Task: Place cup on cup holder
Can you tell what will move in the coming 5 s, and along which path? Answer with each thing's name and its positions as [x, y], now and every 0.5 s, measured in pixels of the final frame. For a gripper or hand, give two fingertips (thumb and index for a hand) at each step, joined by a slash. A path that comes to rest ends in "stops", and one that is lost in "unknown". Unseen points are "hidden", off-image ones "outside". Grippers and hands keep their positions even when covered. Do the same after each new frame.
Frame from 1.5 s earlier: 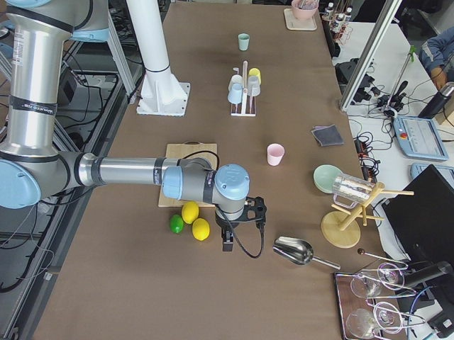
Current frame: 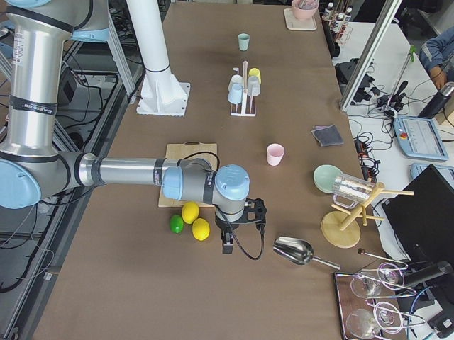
robot's left gripper: outside/[253, 3] outside/[253, 3] outside/[252, 3] outside/[252, 3] outside/[252, 3] outside/[252, 5] outside/[259, 5] [271, 3]/[271, 10] [273, 12]/[272, 18] [268, 25]/[266, 32] [266, 26]/[264, 33]
robot's right gripper: [226, 223]/[227, 248] [230, 220]/[231, 246] [247, 207]/[252, 231] [251, 190]/[261, 209] [256, 167]/[269, 182] [258, 152]/[273, 163] [261, 143]/[276, 154] [266, 138]/[281, 148] [273, 135]/[289, 143] [270, 138]/[287, 144] [267, 142]/[284, 147]

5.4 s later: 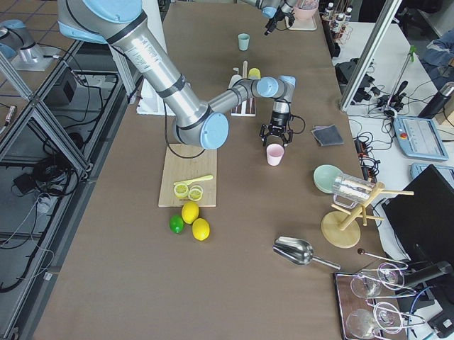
robot's left gripper: [265, 28]/[264, 35] [261, 35]/[261, 41] [254, 41]/[253, 47] [248, 42]/[246, 48] [246, 40]/[242, 47] [244, 41]/[241, 47] [243, 43]/[240, 49] stops
robot's right gripper: [264, 147]/[282, 151] [265, 152]/[282, 155] [266, 154]/[284, 157] [266, 156]/[284, 159] [266, 158]/[284, 161] [265, 159]/[283, 162] [265, 160]/[283, 163] [265, 161]/[283, 164] [264, 162]/[282, 165] [266, 164]/[279, 166] [268, 164]/[281, 166]

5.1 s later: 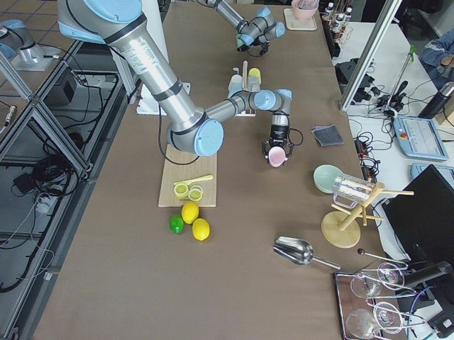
pink cup: [277, 156] [279, 151] [281, 146] [280, 143] [280, 139] [283, 137] [287, 134] [287, 124] [287, 114] [287, 108] hidden
mint green cup: [242, 42] [242, 42] [242, 42] [242, 41] [243, 40] [248, 33] [254, 25] [263, 25] [273, 26] [276, 26] [269, 25]
robot's left gripper: [241, 43]/[237, 50] [242, 43]/[236, 49] [242, 42]/[236, 49] [241, 43]/[236, 48] [241, 42]/[237, 47] [243, 38]/[239, 41] [254, 26]/[250, 30] [268, 21]/[262, 25] [278, 29]/[273, 33] [284, 32]/[278, 35] [277, 26]/[270, 27]
robot's right gripper: [268, 164]/[282, 166] [271, 161]/[285, 162] [273, 153]/[286, 157] [275, 141]/[288, 147] [274, 136]/[286, 143] [277, 134]/[289, 140] [280, 127]/[293, 132] [282, 112]/[296, 116] [284, 102]/[298, 107] [278, 87]/[292, 92] [266, 69]/[279, 74]

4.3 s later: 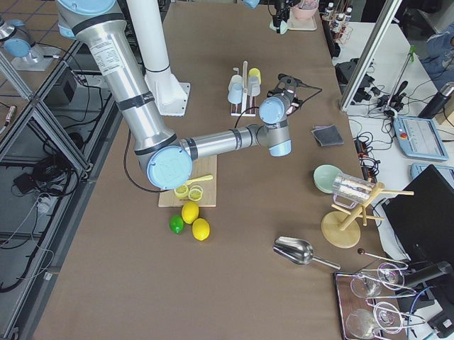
mint green cup: [279, 26] [272, 25] [265, 24] [254, 31] [244, 43] [241, 48] [238, 53] [237, 58] stops
robot's left gripper: [283, 30]/[278, 34] [278, 31]/[272, 32] [276, 21]/[268, 22] [263, 32]/[255, 34] [253, 42]/[244, 45] [251, 50]/[242, 54] [247, 53]/[238, 57] [245, 56]/[237, 60] stops
robot's right gripper: [282, 94]/[296, 99] [270, 76]/[283, 82] [261, 61]/[274, 65] [254, 59]/[267, 63] [258, 63]/[271, 67] [257, 64]/[270, 66] [255, 63]/[268, 65] [253, 67]/[265, 68] [253, 68]/[265, 69] [252, 70]/[264, 71] [251, 72]/[263, 73]

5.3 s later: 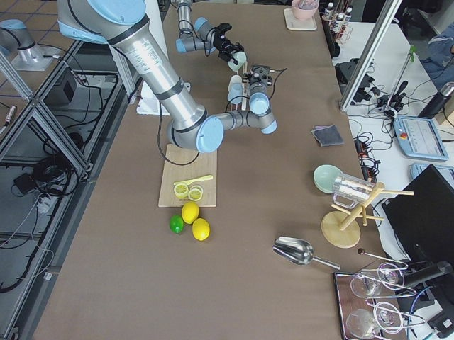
mint green cup: [237, 61] [238, 60] [239, 60] [240, 60] [241, 61] [241, 62] [239, 66] [236, 72] stops
robot's left gripper: [246, 59]/[238, 64] [247, 57]/[240, 62] [248, 57]/[240, 62] [249, 58]/[241, 63] [251, 58]/[243, 63] [250, 60]/[242, 65] [248, 62]/[241, 67] [247, 62]/[236, 68] [251, 57]/[240, 64] [263, 42]/[251, 49] [280, 34]/[271, 44]
robot's right gripper: [250, 72]/[263, 73] [250, 73]/[264, 74] [250, 73]/[267, 75] [253, 73]/[270, 75] [266, 76]/[283, 80] [281, 88]/[297, 95] [289, 106]/[302, 118] [299, 125]/[309, 138] [300, 136]/[309, 150] [294, 146]/[297, 164] [279, 171]/[276, 191]

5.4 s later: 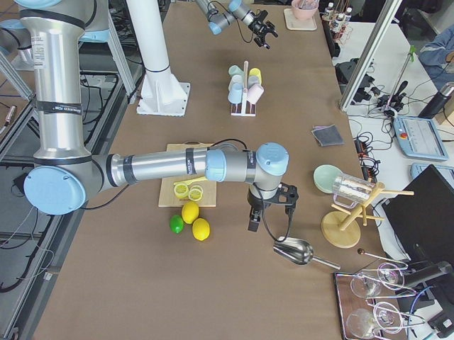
person's hand: [450, 55]/[453, 57] [451, 52]/[453, 55] [451, 50]/[453, 53] [451, 47]/[453, 50] [451, 44]/[453, 47] [451, 44]/[453, 47] [451, 45]/[453, 48] [449, 45]/[449, 48] [445, 44]/[443, 48] [439, 43]/[434, 47] [411, 48]/[406, 47]
robot's left gripper: [277, 37]/[270, 48] [271, 23]/[265, 32] [258, 10]/[257, 17] [248, 2]/[250, 8] outside outside stops
robot's right gripper: [256, 204]/[252, 227] [246, 224]/[244, 249] [245, 229]/[242, 255] [239, 238]/[234, 264] stops

